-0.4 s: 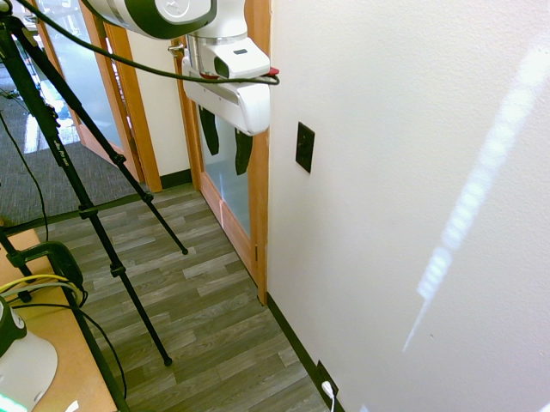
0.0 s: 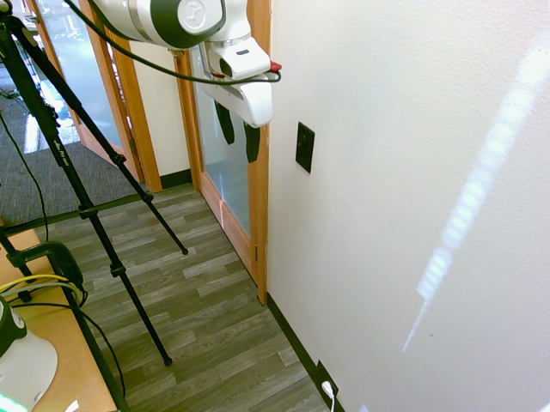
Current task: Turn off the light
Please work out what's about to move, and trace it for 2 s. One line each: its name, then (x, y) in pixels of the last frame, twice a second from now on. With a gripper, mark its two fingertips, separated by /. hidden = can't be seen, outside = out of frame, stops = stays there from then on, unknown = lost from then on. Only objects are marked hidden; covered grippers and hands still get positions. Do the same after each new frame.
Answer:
gripper: (255, 157)/(235, 142) (289, 154)/(276, 140) (305, 149)/(292, 136) (304, 149)/(295, 139) (304, 146)/(300, 143)

